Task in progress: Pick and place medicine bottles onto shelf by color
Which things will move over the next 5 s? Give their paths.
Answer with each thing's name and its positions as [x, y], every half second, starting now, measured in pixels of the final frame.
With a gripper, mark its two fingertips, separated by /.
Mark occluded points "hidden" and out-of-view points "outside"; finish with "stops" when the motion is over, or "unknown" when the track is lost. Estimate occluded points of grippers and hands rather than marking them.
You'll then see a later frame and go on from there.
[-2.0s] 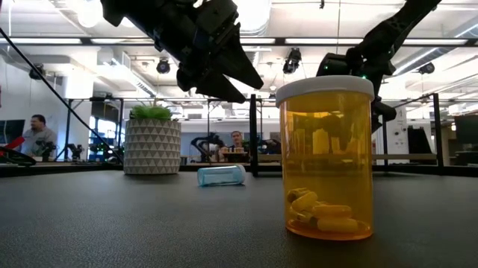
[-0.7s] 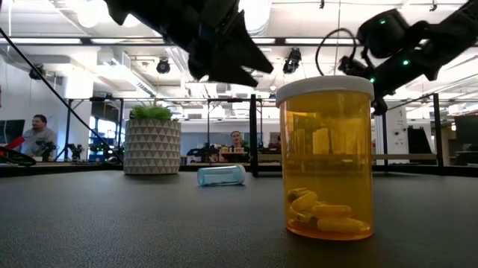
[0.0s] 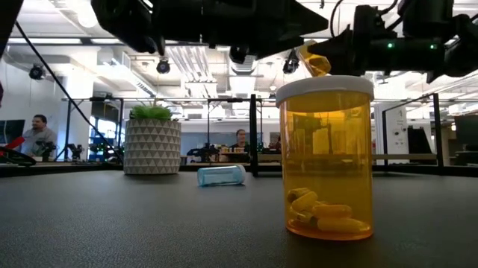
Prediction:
small orange pill bottle: [314, 60] [308, 61] [307, 32] [306, 22] [308, 18] [311, 30] [312, 45] [312, 54] [313, 61] [316, 72] [318, 77]
left gripper: [328, 25]/[303, 42] [328, 31]/[300, 50] [316, 15]/[298, 48] [318, 17]/[300, 42] [322, 18]/[303, 37] [326, 32]/[307, 48] [327, 47]/[309, 61] [326, 55]/[309, 69] [324, 66]/[309, 76] [320, 83]/[308, 89] [320, 89]/[309, 96]
right gripper: [308, 49]/[314, 58] [300, 47]/[307, 57] [296, 22]/[304, 32] [297, 11]/[304, 22] [299, 8]/[306, 18] [300, 19]/[307, 28] [299, 30]/[308, 39] [297, 35]/[308, 45] [308, 51]/[317, 53] [330, 77]/[330, 63] [336, 82]/[330, 68]

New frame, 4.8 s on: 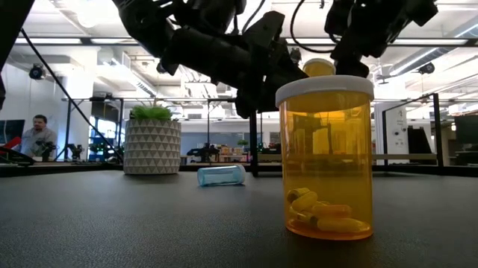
left gripper: [320, 89]/[309, 95] [320, 90]/[308, 97] [319, 91]/[308, 98] [319, 92]/[307, 99] [317, 95]/[306, 101] [316, 98]/[305, 104] [316, 99]/[305, 105] [318, 96]/[304, 104] [322, 88]/[301, 100] [315, 100]/[296, 108] [310, 110]/[292, 116]
right gripper: [339, 83]/[336, 68] [332, 81]/[321, 69] [325, 79]/[309, 71] [313, 76]/[324, 77] [316, 81]/[326, 82] [318, 85]/[327, 85] [320, 87]/[328, 86] [321, 86]/[330, 85] [333, 97]/[342, 96] [346, 115]/[353, 113] [353, 131]/[360, 128]

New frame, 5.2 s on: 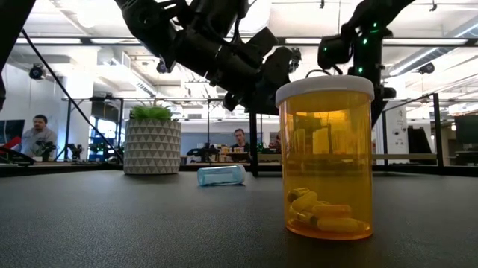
left gripper: [308, 112]/[291, 118] [308, 114]/[291, 120] [308, 115]/[291, 121] [306, 117]/[290, 122] [306, 117]/[290, 122] [306, 117]/[290, 123] [302, 121]/[288, 126] [276, 147]/[259, 152] [244, 167]/[228, 167] [224, 166]/[207, 165] [216, 174]/[198, 170]
right gripper: [355, 137]/[362, 133] [346, 137]/[353, 135] [344, 139]/[352, 137] [344, 139]/[353, 137] [344, 136]/[356, 133] [349, 126]/[360, 123] [366, 106]/[373, 101] [402, 104]/[407, 99] [425, 117]/[431, 113] [426, 121]/[431, 117] [422, 120]/[426, 115]

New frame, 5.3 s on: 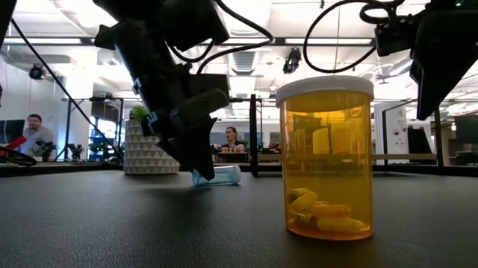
blue pill bottle: [217, 176] [250, 159] [322, 22] [323, 2] [327, 1] hidden hidden [342, 173] [342, 173] [342, 173] [343, 163]
left gripper: [211, 179]/[193, 173] [247, 159]/[229, 157] [321, 25]/[310, 36] [325, 0]/[312, 10] [328, 0]/[315, 9] [326, 12]/[317, 22] [316, 51]/[307, 60] [314, 100]/[301, 107] [331, 137]/[312, 144] [344, 164]/[323, 167] [347, 167]/[330, 166]
right gripper: [420, 120]/[423, 115] [397, 114]/[406, 114] [355, 75]/[365, 80] [329, 39]/[336, 42] [324, 21]/[335, 17] [333, 19]/[344, 12] [350, 47]/[355, 38] [368, 82]/[369, 75] [382, 98]/[387, 95] [389, 101]/[397, 102] [387, 96]/[395, 97]

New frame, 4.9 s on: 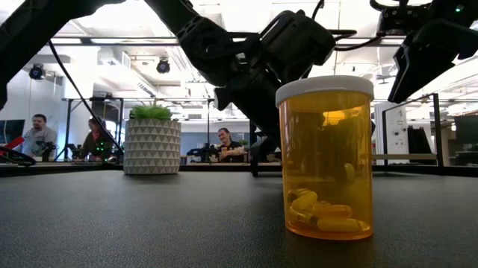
blue pill bottle: [342, 173] [349, 122] [356, 70] [360, 36] [361, 29] [361, 21] [361, 38] [361, 60] hidden hidden hidden
left gripper: [346, 177]/[329, 176] [353, 127]/[337, 125] [360, 76]/[345, 75] [365, 43]/[350, 42] [368, 35]/[352, 35] [370, 27]/[353, 28] [361, 47]/[343, 48] [333, 82]/[315, 84] [281, 118]/[271, 117] [237, 134]/[232, 132] [212, 139]/[207, 136]
right gripper: [389, 101]/[397, 102] [379, 77]/[389, 77] [370, 54]/[381, 51] [363, 39]/[376, 33] [362, 36]/[374, 27] [360, 34]/[373, 22] [365, 48]/[373, 31] [363, 75]/[367, 58] [340, 108]/[347, 103] [321, 127]/[331, 124] [313, 131]/[324, 129]

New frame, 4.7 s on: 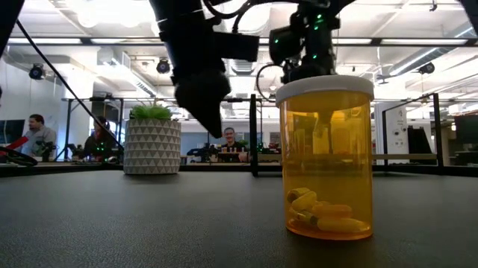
blue pill bottle: hidden hidden hidden hidden hidden hidden [329, 55] [367, 37] [355, 36] [351, 32] [348, 28]
left gripper: [220, 138]/[215, 136] [207, 139]/[202, 137] [173, 148]/[179, 133] [171, 149]/[177, 133] [171, 149]/[177, 133] [186, 141]/[189, 128] [259, 100]/[246, 103] [342, 33]/[329, 36] [360, 24]/[336, 24] [352, 29]/[334, 30] [344, 34]/[332, 36]
right gripper: [314, 131]/[325, 128] [312, 131]/[323, 129] [312, 135]/[323, 133] [311, 138]/[322, 137] [311, 140]/[322, 138] [318, 122]/[326, 119] [340, 64]/[334, 57] [380, 51]/[374, 29] [365, 54]/[360, 27] [360, 51]/[355, 24] [354, 48]/[350, 22]

